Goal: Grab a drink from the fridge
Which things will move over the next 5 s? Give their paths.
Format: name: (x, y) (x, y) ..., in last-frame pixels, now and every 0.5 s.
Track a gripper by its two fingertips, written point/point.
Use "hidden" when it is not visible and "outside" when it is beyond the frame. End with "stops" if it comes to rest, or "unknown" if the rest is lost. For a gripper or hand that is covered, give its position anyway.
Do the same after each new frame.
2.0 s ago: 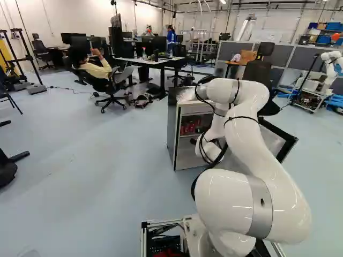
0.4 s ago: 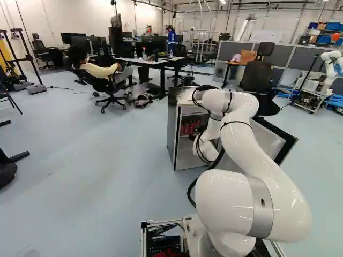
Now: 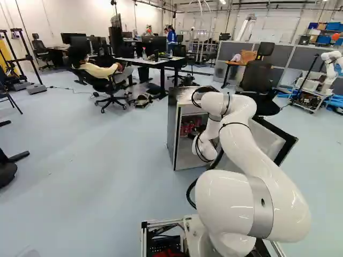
robot's right gripper: (190, 132)/(204, 130) (189, 131)/(204, 129) (191, 130)/(202, 129) (192, 130)/(201, 129) (192, 130)/(201, 129) (190, 129)/(199, 128) (189, 127)/(198, 126) (188, 126)/(197, 125) (187, 125)/(196, 124) stops

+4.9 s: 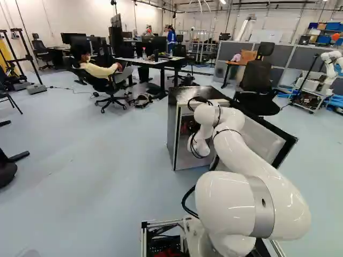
robot's right gripper: (189, 125)/(194, 124) (189, 123)/(194, 122) (191, 122)/(196, 121) (193, 122)/(198, 121) (195, 122)/(201, 121) (198, 121)/(205, 121) (200, 120)/(206, 120) (200, 117)/(207, 116) (203, 112)/(210, 112) (204, 107)/(212, 107) (203, 102)/(211, 101)

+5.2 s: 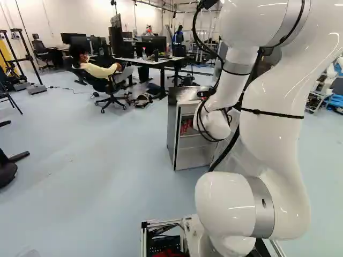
robot's right gripper: (203, 99)/(210, 99) (201, 92)/(209, 92) (199, 88)/(206, 87) (197, 87)/(204, 86) (195, 88)/(202, 87) (195, 89)/(201, 89) (194, 90)/(201, 90) (191, 91)/(205, 90) (190, 93)/(209, 92) (195, 95)/(214, 94) (203, 96)/(222, 96)

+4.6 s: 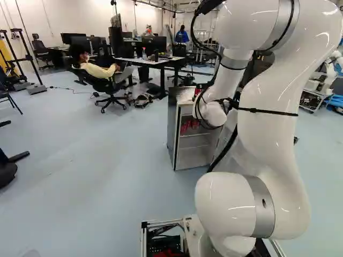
robot's right gripper: (196, 95)/(216, 94) (204, 96)/(224, 96) (214, 96)/(234, 97) (226, 99)/(247, 104) (236, 103)/(256, 111) (237, 101)/(257, 111) (242, 96)/(262, 106) (248, 94)/(268, 104) (251, 97)/(270, 108) (254, 100)/(272, 112) (254, 105)/(272, 117)

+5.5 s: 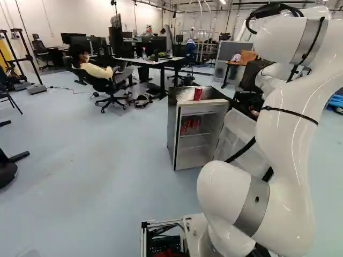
black mini fridge door: (250, 150) (250, 150) (250, 150) (246, 151) (233, 152) (219, 152) (212, 149) (205, 147) (203, 144) (202, 142) (202, 140)
robot's right gripper: (249, 109)/(267, 122) (249, 110)/(266, 123) (249, 111)/(266, 124) (247, 113)/(265, 126) (245, 115)/(263, 129) (242, 117)/(260, 131) (236, 121)/(258, 133) (230, 126)/(255, 133) (227, 129)/(251, 130) (227, 134)/(249, 129) (220, 132)/(240, 125)

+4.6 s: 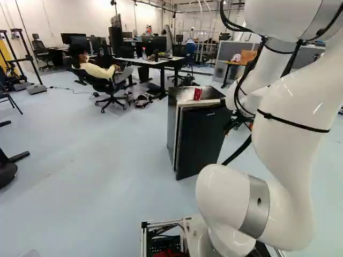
robot's right gripper: (226, 134)/(247, 128) (219, 132)/(238, 125) (213, 129)/(231, 122) (209, 127)/(226, 119) (204, 124)/(221, 117) (200, 122)/(217, 116) (197, 121)/(214, 116) (195, 119)/(213, 116) stops

